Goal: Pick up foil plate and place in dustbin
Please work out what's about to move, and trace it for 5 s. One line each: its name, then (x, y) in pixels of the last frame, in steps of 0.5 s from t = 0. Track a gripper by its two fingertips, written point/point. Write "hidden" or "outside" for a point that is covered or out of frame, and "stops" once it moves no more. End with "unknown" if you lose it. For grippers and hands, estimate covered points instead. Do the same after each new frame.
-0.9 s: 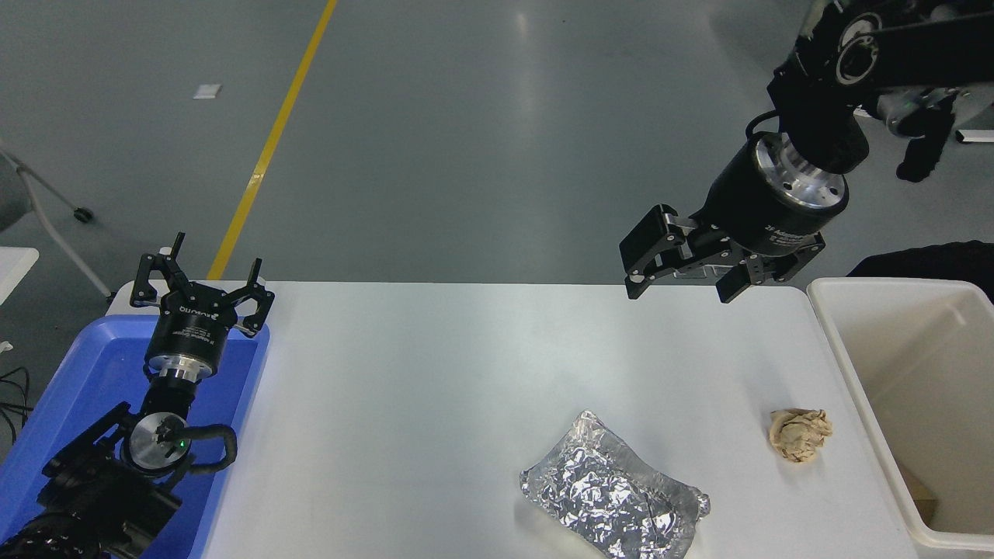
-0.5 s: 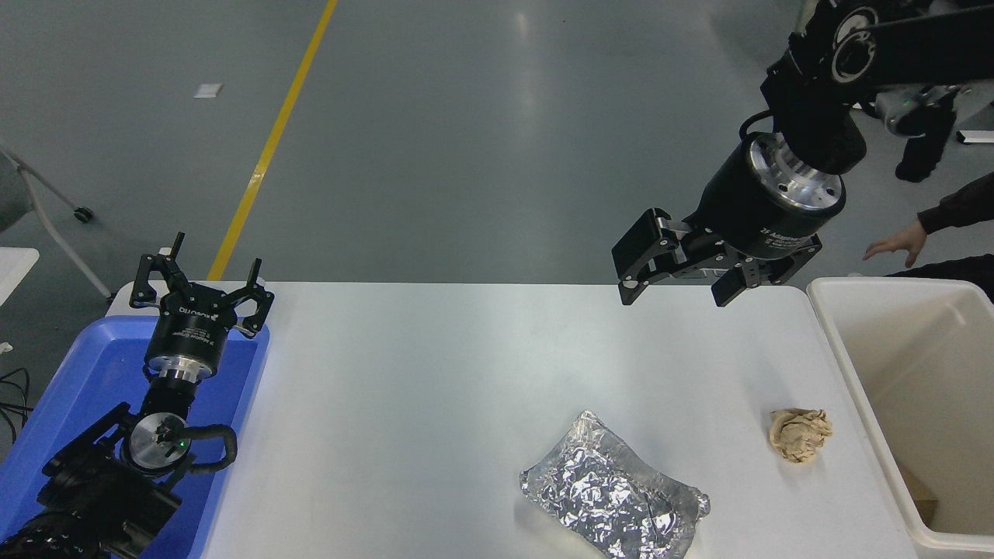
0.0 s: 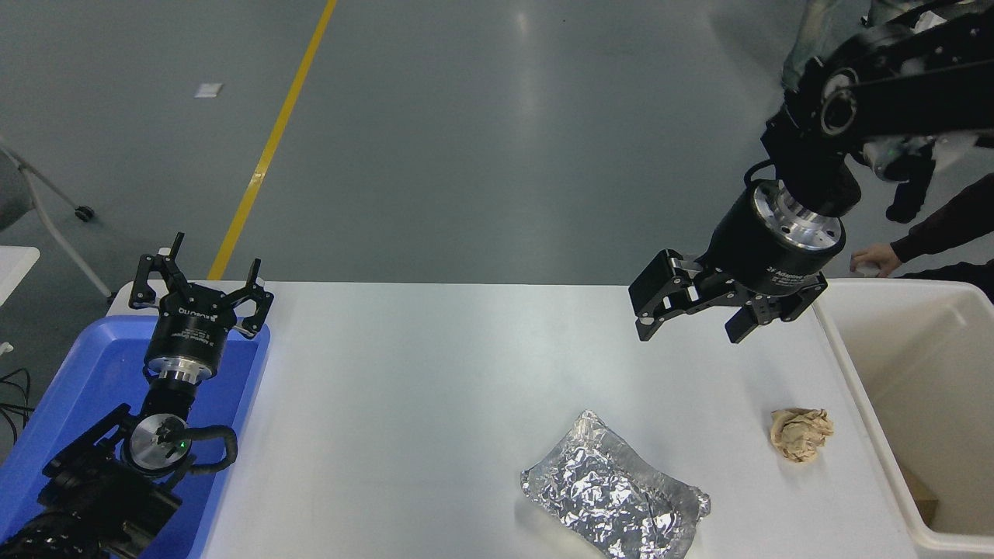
crinkled silver foil plate: (612, 491) (612, 491) (612, 491) (612, 491) (612, 491) (615, 481) (665, 395) (691, 288) (711, 221) (882, 222) (968, 259)
robot's right gripper: (646, 331)/(730, 333) (731, 410)/(810, 436) (729, 479)/(797, 522) (677, 505)/(737, 550) (665, 551)/outside (679, 550)/(679, 550) (738, 433)/(738, 433) (791, 279)/(791, 279) (833, 223)/(833, 223) outside outside

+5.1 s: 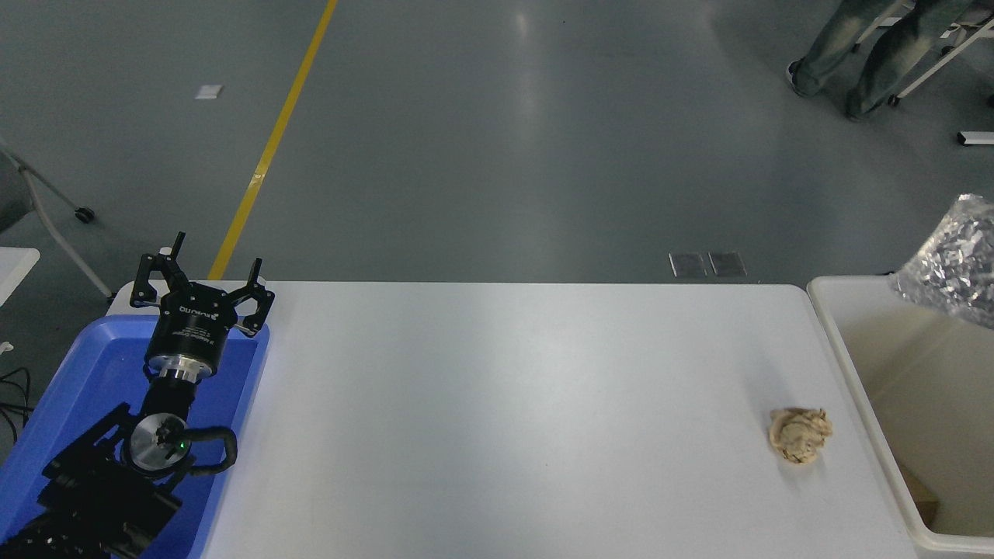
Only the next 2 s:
crinkled silver foil plate: (980, 266) (952, 344) (913, 408) hidden hidden
robot's right gripper: outside outside (992, 408)/outside (906, 295)/(971, 336) (710, 294)/(785, 316)

